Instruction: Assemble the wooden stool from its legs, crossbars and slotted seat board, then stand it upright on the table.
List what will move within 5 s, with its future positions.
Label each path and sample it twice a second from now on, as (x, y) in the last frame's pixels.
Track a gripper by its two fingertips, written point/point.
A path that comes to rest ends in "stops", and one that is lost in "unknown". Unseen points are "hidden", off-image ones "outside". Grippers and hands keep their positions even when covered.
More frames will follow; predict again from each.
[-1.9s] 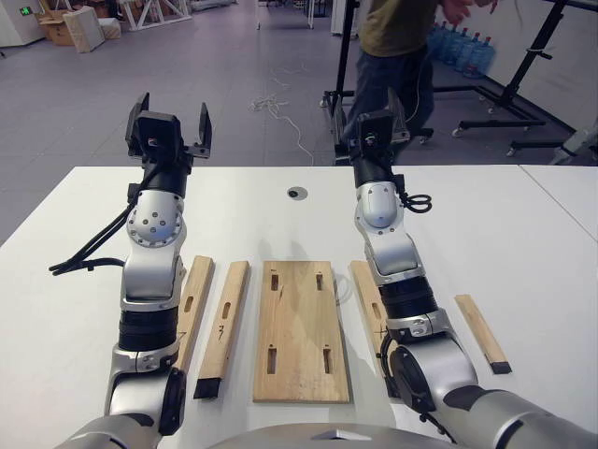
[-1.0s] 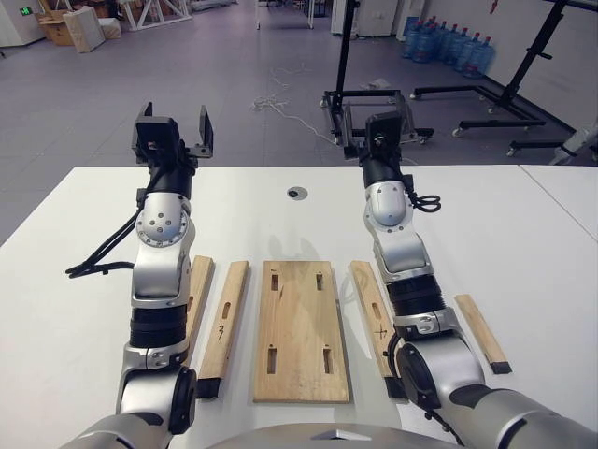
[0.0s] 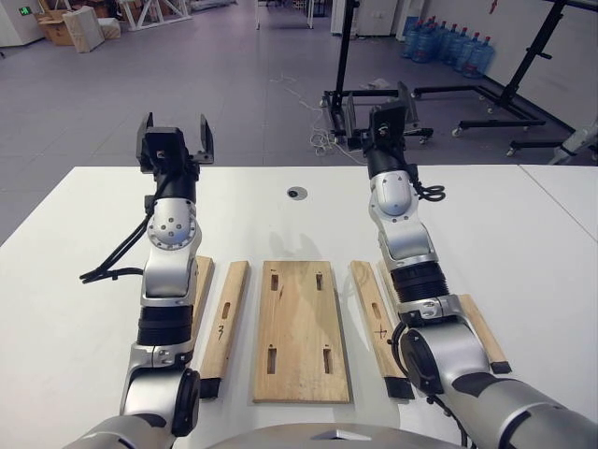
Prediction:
short wooden crossbar: (482, 333) (482, 333) (482, 333) (482, 333) (482, 333) (482, 333) (482, 333) (482, 333) (475, 326) (424, 252) (329, 156)
left gripper: (150, 113)/(203, 115) (146, 110)/(199, 112) (144, 109)/(198, 112) (144, 112)/(198, 115) (143, 115)/(196, 117) (141, 121)/(195, 122) (136, 150)/(191, 147) (135, 159)/(189, 155) (135, 159)/(189, 155) (134, 149)/(187, 146) (232, 155)/(260, 149)
right gripper: (350, 93)/(400, 82) (341, 95)/(391, 83) (337, 97)/(386, 85) (336, 98)/(386, 86) (337, 97)/(386, 84) (360, 130)/(409, 117) (434, 256)/(475, 245) (463, 324)/(496, 313) (467, 328)/(487, 321) (416, 254)/(433, 250) (324, 166)/(342, 157)

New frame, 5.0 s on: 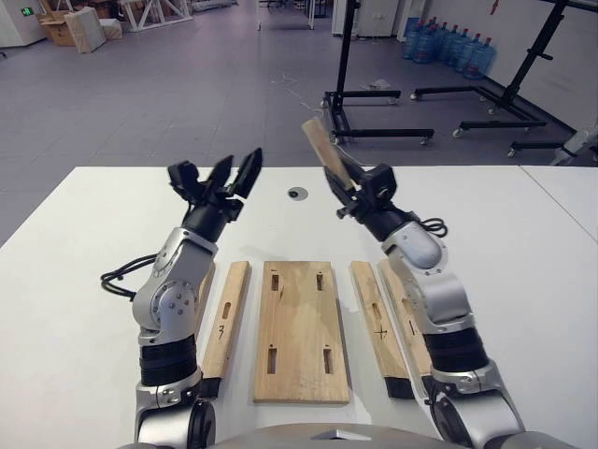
short wooden crossbar: (329, 156) (290, 174) (267, 184) (267, 187) (260, 191) (185, 207) (169, 253) (170, 275) stops
left gripper: (232, 155)/(260, 149) (259, 156)/(276, 152) (275, 160)/(284, 157) (268, 162)/(277, 159) (258, 166)/(268, 163) (184, 181)/(192, 179) (168, 225)/(178, 224) (168, 247)/(176, 247) (170, 253)/(178, 252) stops
right gripper: (324, 166)/(342, 157) (287, 185)/(302, 174) (266, 196)/(279, 183) (267, 199)/(279, 186) (272, 198)/(290, 180) (329, 174)/(359, 164) (356, 166)/(389, 161) (357, 166)/(390, 162) (362, 163)/(394, 160) (367, 159)/(400, 157) (372, 155)/(406, 153)

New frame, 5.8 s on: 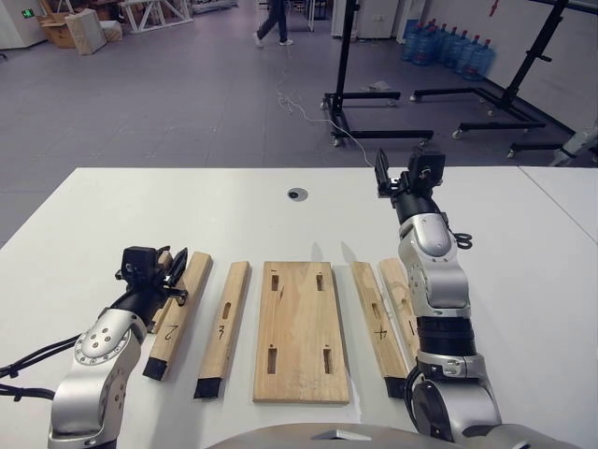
left gripper: (169, 246)/(186, 249) (166, 198)/(184, 200) (166, 198)/(184, 200) (166, 208)/(183, 211) (165, 209)/(181, 211) (163, 210)/(180, 211) (166, 201)/(182, 202) (167, 182)/(184, 181) (170, 186)/(187, 186) (174, 197)/(191, 197) (79, 165)/(101, 166)
right gripper: (380, 149)/(416, 147) (386, 147)/(421, 146) (384, 143)/(419, 142) (383, 141)/(418, 139) (383, 140)/(417, 138) (382, 139)/(417, 138) (383, 138)/(418, 137) (381, 138)/(416, 137) (380, 133)/(416, 131) (380, 126)/(416, 124) (382, 123)/(418, 121)

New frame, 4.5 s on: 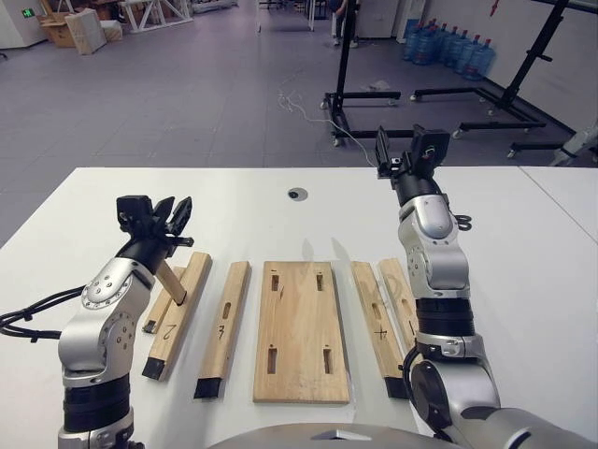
short wooden crossbar: (167, 278) (169, 278) (171, 278) (173, 278) (175, 271) (171, 229) (199, 149) (221, 144) (235, 156) (253, 182) (273, 211)
wooden leg marked 2: (178, 315) (178, 315) (178, 315) (178, 315) (182, 307) (185, 268) (247, 197) (278, 194) (292, 205) (308, 214) (325, 221)
left gripper: (174, 197)/(191, 197) (79, 165)/(101, 166) (118, 235)/(143, 239) (157, 305)/(186, 312) (165, 318)/(192, 322) (165, 283)/(190, 285) (213, 221)/(232, 234) (239, 221)/(252, 239) (249, 232)/(263, 253) (237, 240)/(253, 258) (220, 247)/(239, 262)
right gripper: (380, 126)/(416, 124) (382, 123)/(418, 121) (384, 131)/(420, 130) (386, 140)/(422, 139) (385, 142)/(422, 140) (378, 142)/(413, 138) (334, 155)/(345, 160) (309, 169)/(316, 169) (308, 161)/(301, 157) (311, 181)/(304, 170) (314, 209)/(311, 190)

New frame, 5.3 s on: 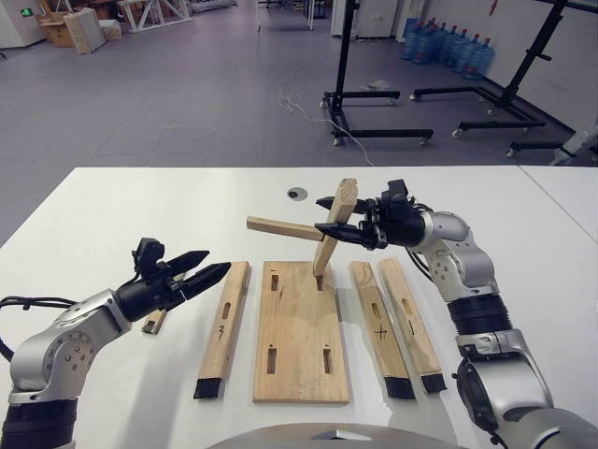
short wooden crossbar: (285, 228) (289, 234) (294, 237) (299, 240) (298, 238) (295, 236) (292, 235) (284, 239) stops
wooden leg marked 2: (335, 225) (341, 231) (346, 234) (351, 238) (348, 237) (343, 235) (337, 234) (330, 237) stops
wooden leg marked 1: (411, 325) (411, 325) (411, 325) (411, 325) (411, 325) (411, 325) (411, 325) (411, 325) (411, 325) (409, 315) (400, 269)
slotted wooden seat board: (300, 332) (300, 332) (300, 332) (300, 331) (300, 332) (299, 332) (298, 335) (292, 342) stops
left gripper: (209, 252)/(231, 264) (208, 251)/(230, 263) (208, 253)/(231, 264) (208, 255)/(232, 265) (210, 258)/(233, 268) (211, 262)/(235, 271) (212, 266)/(236, 275) (215, 278)/(241, 289) (232, 309)/(267, 327) (235, 296)/(272, 311) (240, 273)/(271, 297)
right gripper: (315, 225)/(316, 202) (318, 238)/(318, 213) (320, 248)/(320, 224) (323, 259)/(321, 235) (324, 246)/(324, 215) (324, 227)/(328, 187) (329, 201)/(339, 156) (359, 176)/(385, 143) (393, 266)/(444, 258) (392, 308)/(436, 297) (388, 277)/(422, 261)

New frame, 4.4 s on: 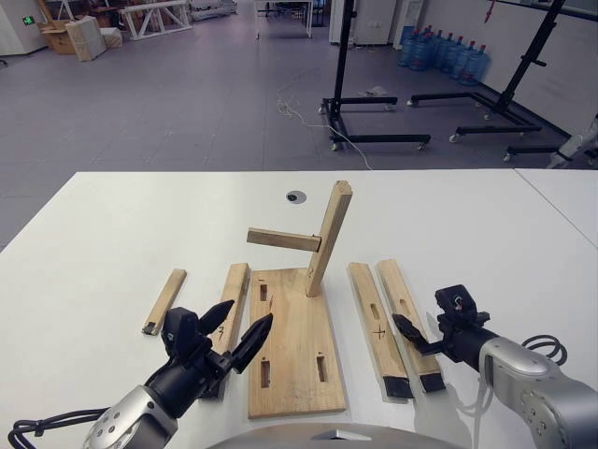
wooden leg marked 1: (411, 325) (401, 278) (392, 232) (382, 186) (309, 230) (279, 253) (257, 258) (223, 258) (190, 259) (199, 248) (209, 236)
left gripper: (234, 300)/(272, 314) (239, 278)/(271, 300) (244, 255)/(271, 286) (249, 233)/(270, 271) (271, 238)/(299, 276) (289, 236)/(311, 269) (273, 234)/(286, 260) (235, 233)/(244, 254) (198, 233)/(203, 249) (208, 222)/(212, 238) (219, 212)/(221, 227)
right gripper: (392, 314)/(439, 304) (388, 283)/(425, 268) (384, 253)/(411, 232) (380, 222)/(396, 196) (317, 262)/(321, 231) (289, 282)/(289, 250) (298, 278)/(296, 241) (315, 267)/(308, 221) (332, 255)/(321, 200) (321, 240)/(316, 188) (309, 225)/(311, 176)

